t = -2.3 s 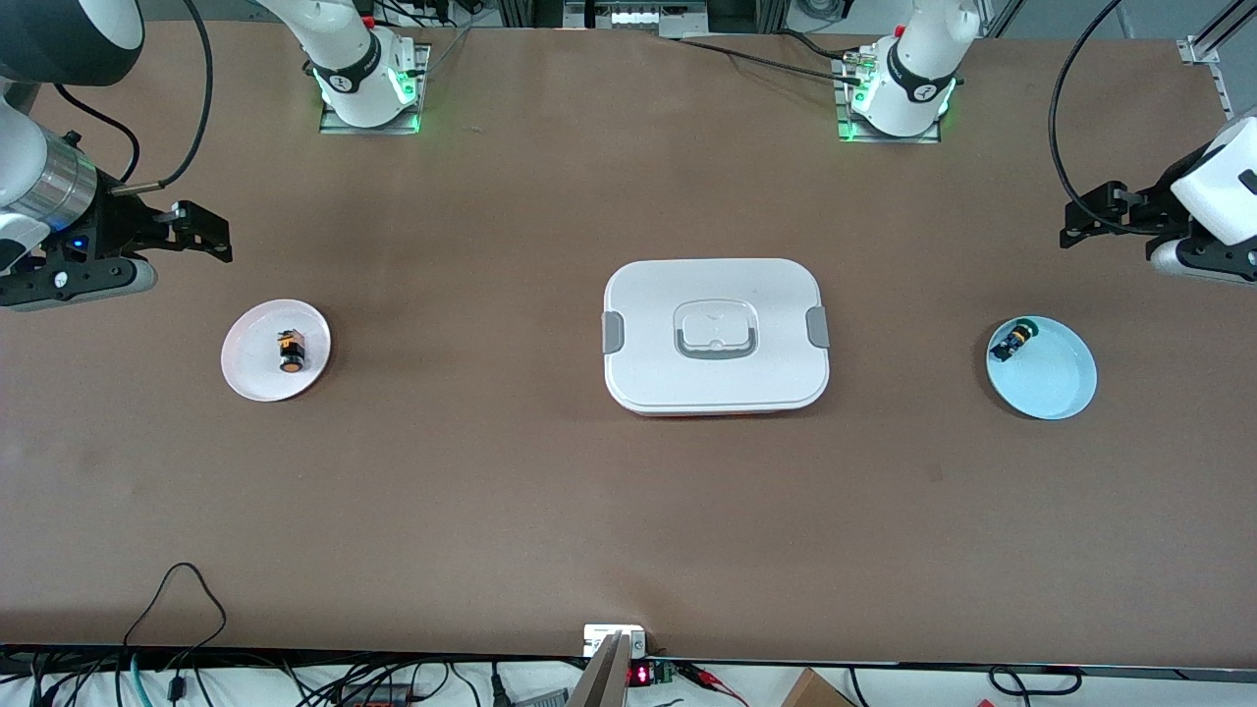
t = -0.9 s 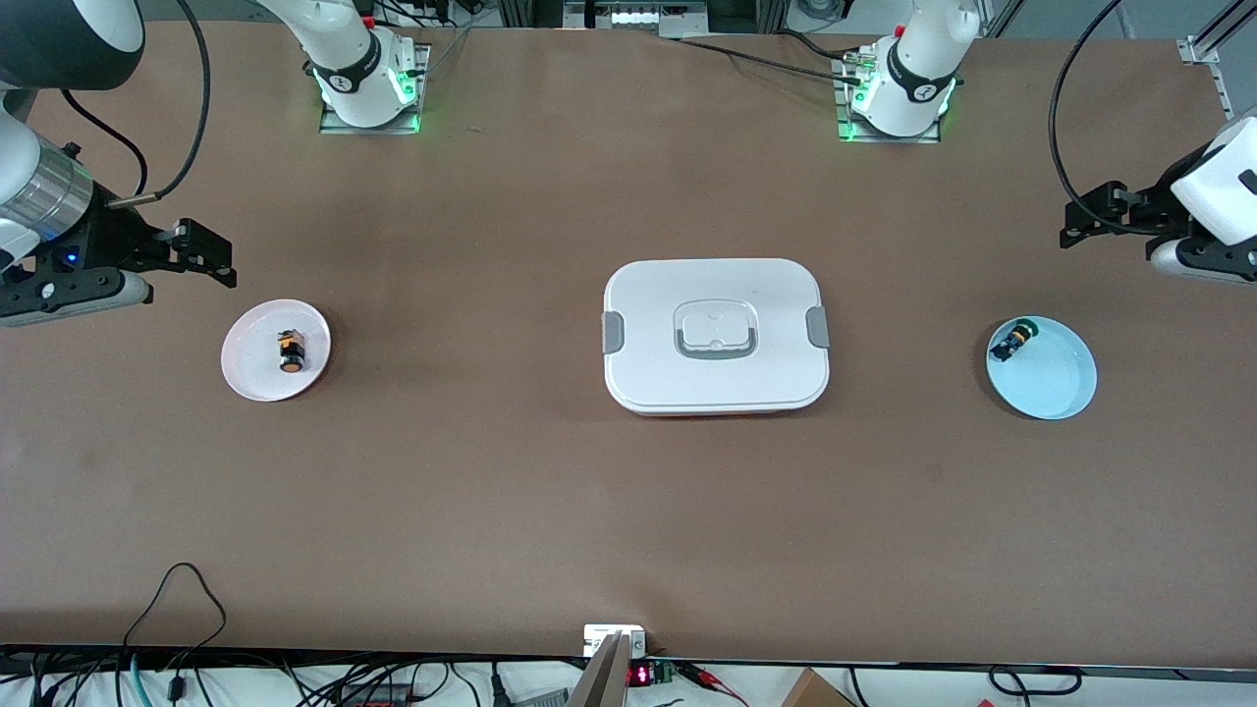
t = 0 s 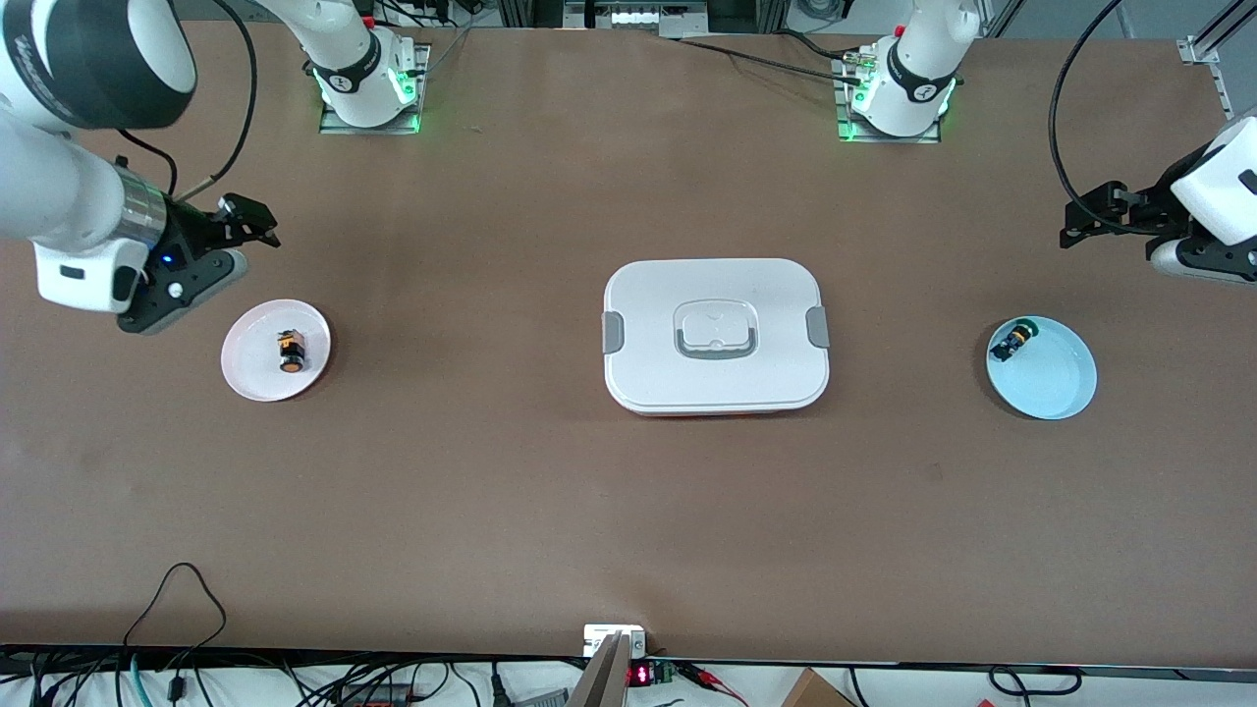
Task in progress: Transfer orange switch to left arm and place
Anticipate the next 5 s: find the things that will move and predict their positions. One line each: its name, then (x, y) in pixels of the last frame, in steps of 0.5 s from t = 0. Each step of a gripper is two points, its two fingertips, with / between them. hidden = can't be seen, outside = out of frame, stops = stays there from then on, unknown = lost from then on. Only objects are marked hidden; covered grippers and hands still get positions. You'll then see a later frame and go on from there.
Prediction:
robot's right gripper: (212, 283)/(272, 244) (259, 329)/(292, 275) (273, 360)/(278, 305) (277, 369)/(275, 320) (279, 368)/(273, 321) (284, 372)/(278, 327) (289, 373)/(282, 328) (293, 374)/(286, 329) stops

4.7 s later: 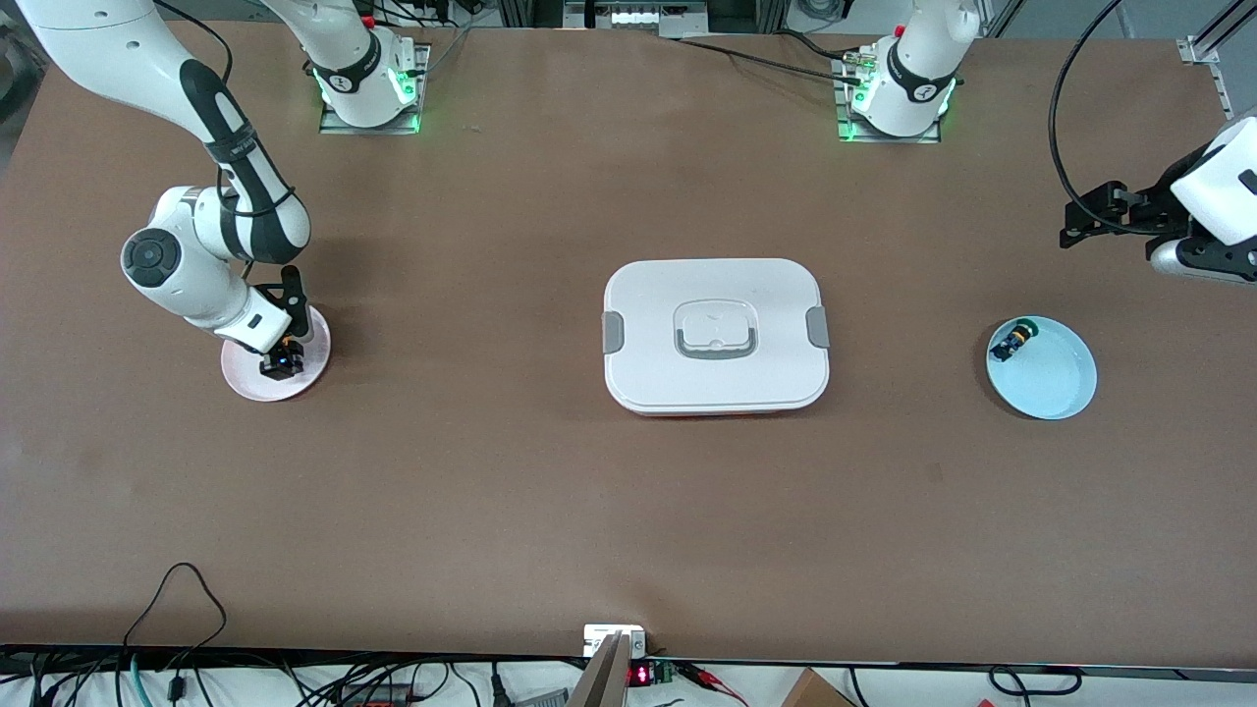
orange and black switch: (291, 352) (293, 352) (316, 353) (405, 339) (511, 314) (604, 284) (683, 249) (724, 225) (741, 224) stops
robot's left gripper: (1065, 241)/(1143, 253) (1065, 241)/(1143, 253) (1065, 241)/(1143, 253) (1064, 240)/(1143, 252) (1063, 240)/(1141, 252) (1013, 234)/(1080, 250) (921, 217)/(960, 241) (880, 210)/(878, 236) (817, 223)/(800, 234) (778, 223)/(767, 235) (755, 218)/(748, 229)
robot's right gripper: (294, 370)/(288, 336) (296, 371)/(291, 337) (318, 375)/(311, 338) (410, 365)/(405, 325) (519, 336)/(518, 292) (612, 312)/(616, 262) (698, 277)/(707, 223) (734, 251)/(745, 191) (744, 264)/(755, 204) stops

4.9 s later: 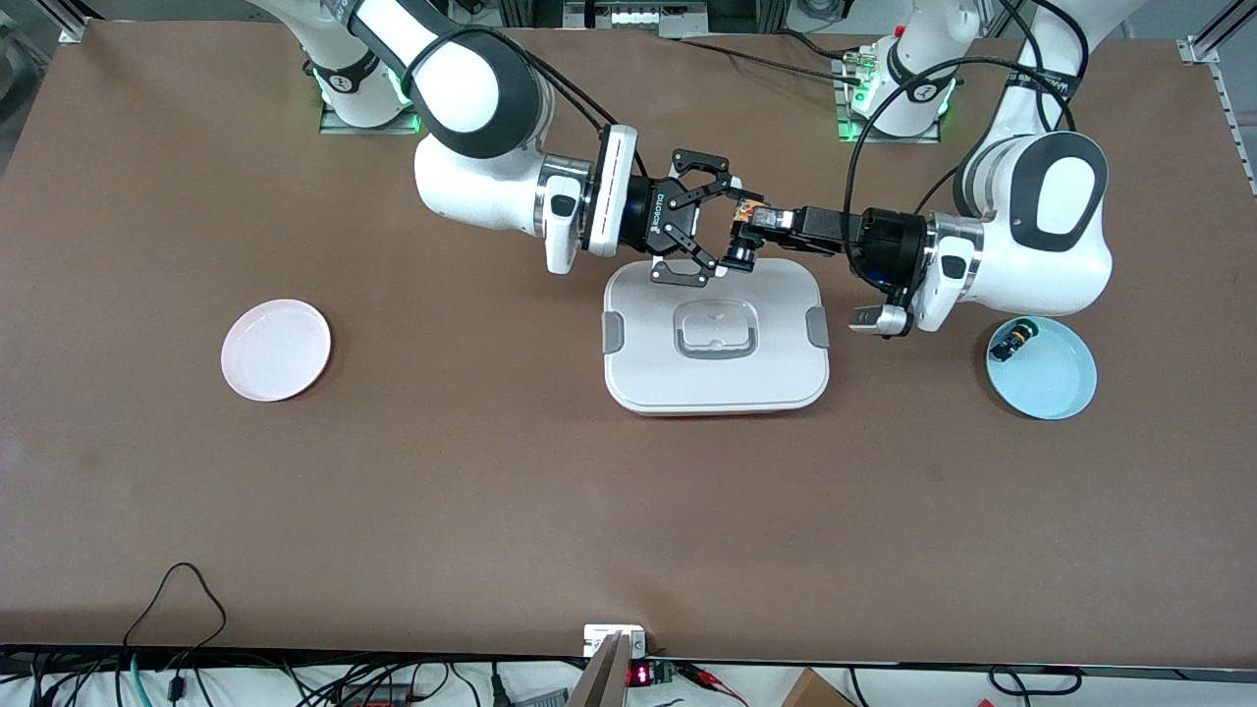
orange and black switch: (746, 230) (746, 230) (747, 230) (757, 234) (793, 248) (828, 262) (880, 282) (952, 310) (996, 337) (1040, 365) (1050, 380)
robot's left gripper: (754, 217)/(748, 228) (748, 220)/(744, 228) (747, 221)/(744, 226) (750, 224)/(747, 229) (764, 231)/(764, 238) (801, 246)/(809, 255) (876, 272)/(889, 284) (960, 294)/(974, 310) (1022, 319)/(1033, 338) (1052, 350)/(1057, 370) (1060, 369)/(1063, 388)
robot's right gripper: (752, 264)/(763, 203) (752, 264)/(764, 203) (753, 264)/(764, 203) (744, 273)/(759, 194) (722, 291)/(736, 208) (676, 306)/(680, 221) (580, 308)/(569, 225) (462, 286)/(438, 211) (341, 289)/(318, 218) (294, 296)/(274, 226) (256, 267)/(246, 190)

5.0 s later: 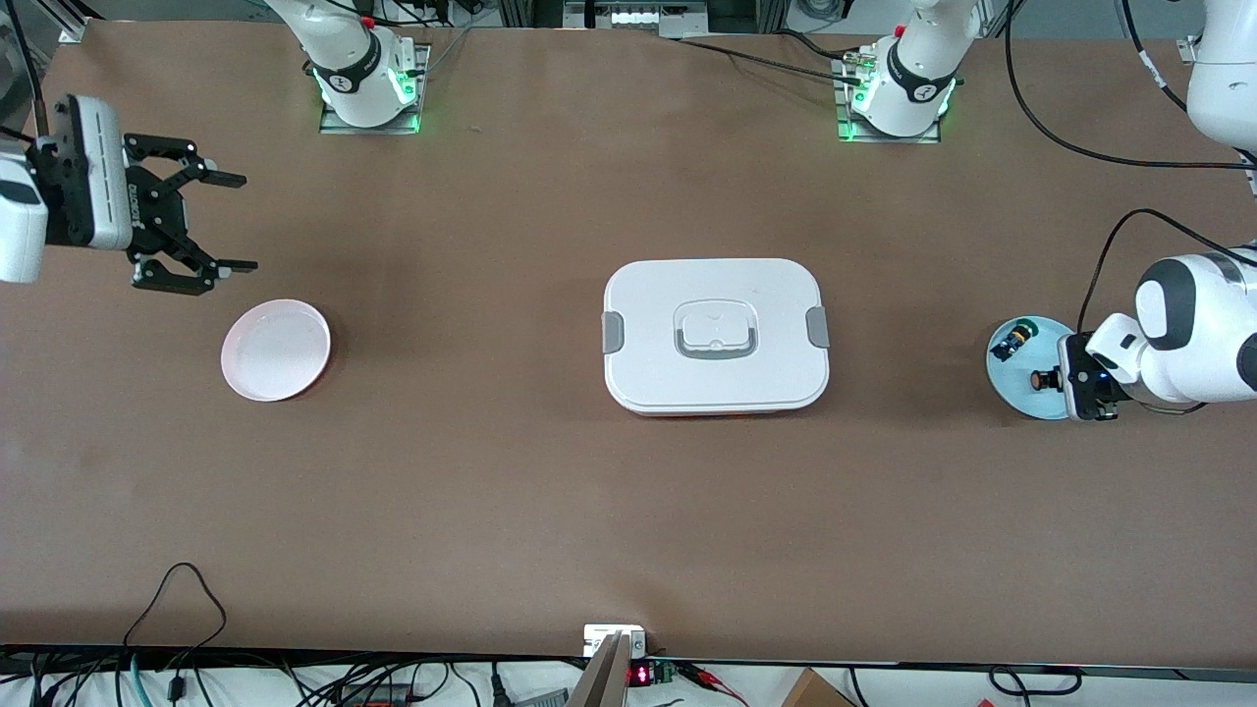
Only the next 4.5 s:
robot's left gripper: (1060, 370)/(1063, 388) (1057, 376)/(1060, 394) (1058, 371)/(1062, 400) (1067, 349)/(1075, 401) (1089, 314)/(1115, 366) (1060, 294)/(1113, 333) (1048, 279)/(1121, 294) (1092, 251)/(1174, 258) (1066, 239)/(1146, 247) (1068, 238)/(1148, 245)
robot's right gripper: (254, 265)/(245, 188) (202, 226)/(231, 150) (158, 293)/(215, 231) (128, 304)/(201, 259) (142, 265)/(218, 245) (141, 255)/(217, 243) stops

